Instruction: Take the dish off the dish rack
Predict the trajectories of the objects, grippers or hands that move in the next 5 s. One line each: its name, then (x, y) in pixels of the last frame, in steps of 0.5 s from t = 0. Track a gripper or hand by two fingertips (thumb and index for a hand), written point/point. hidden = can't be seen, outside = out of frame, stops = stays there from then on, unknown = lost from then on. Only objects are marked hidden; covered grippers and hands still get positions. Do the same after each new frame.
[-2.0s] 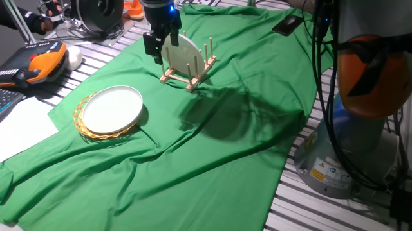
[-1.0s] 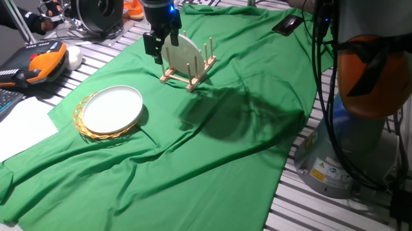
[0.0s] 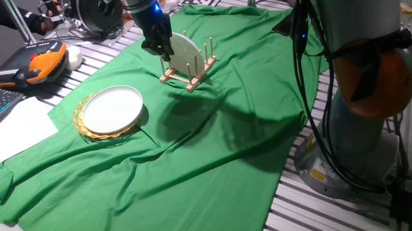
gripper: (166, 60)/(171, 53) (169, 57)/(169, 56) (169, 56)/(169, 56) (169, 56)/(169, 56) (169, 56)/(169, 56) (169, 56)/(169, 56) (166, 51)/(169, 46) (164, 42)/(172, 30) (172, 41)/(179, 29) (176, 39)/(181, 29) (175, 37)/(177, 32)

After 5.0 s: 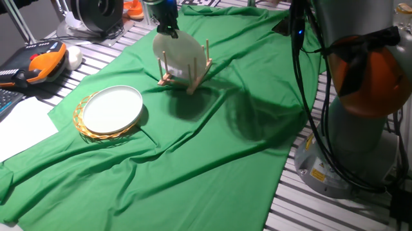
white plate: (180, 55) (176, 55) (176, 55) (175, 55) (174, 55) (170, 56) (164, 58) (160, 61) (160, 61) (157, 61) (150, 61)
wooden dish rack: (185, 68) (181, 70) (180, 71) (187, 70) (198, 67) (224, 68) (231, 78) (231, 78) (230, 77) (228, 76) (226, 75)
human hand: outside (203, 54)/(203, 68) (204, 55)/(204, 69) (207, 56)/(210, 64) (216, 52)/(222, 58) (241, 49)/(246, 57) (254, 62)/(254, 72) (254, 62)/(253, 73) (253, 61)/(250, 70) (251, 59)/(248, 69) (249, 59)/(247, 68)
gripper: (175, 36)/(176, 32) (172, 33)/(173, 30) (171, 32)/(172, 30) (171, 31)/(171, 30) (170, 32)/(170, 30) (168, 33)/(169, 32) (165, 33)/(166, 32) stops

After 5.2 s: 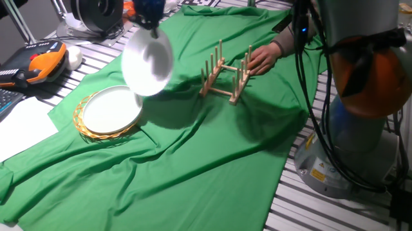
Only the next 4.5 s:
white plate: (147, 62) (133, 76) (115, 94) (113, 97) (111, 100) (108, 105) stops
human hand: (248, 58)/(247, 68) (248, 58)/(246, 68) (248, 58)/(246, 68) (248, 58)/(246, 68) (248, 58)/(246, 68) (248, 58)/(246, 68) (248, 58)/(246, 68) (248, 56)/(246, 66) (245, 48)/(244, 57) (222, 31)/(219, 33)
gripper: (155, 36)/(156, 36) (138, 51)/(139, 50) (126, 69)/(127, 68) (124, 76)/(125, 76) (124, 78)/(126, 77) (123, 81)/(129, 78) (122, 78)/(129, 74) (128, 66)/(128, 66) (132, 62)/(132, 62) (134, 64)/(134, 64)

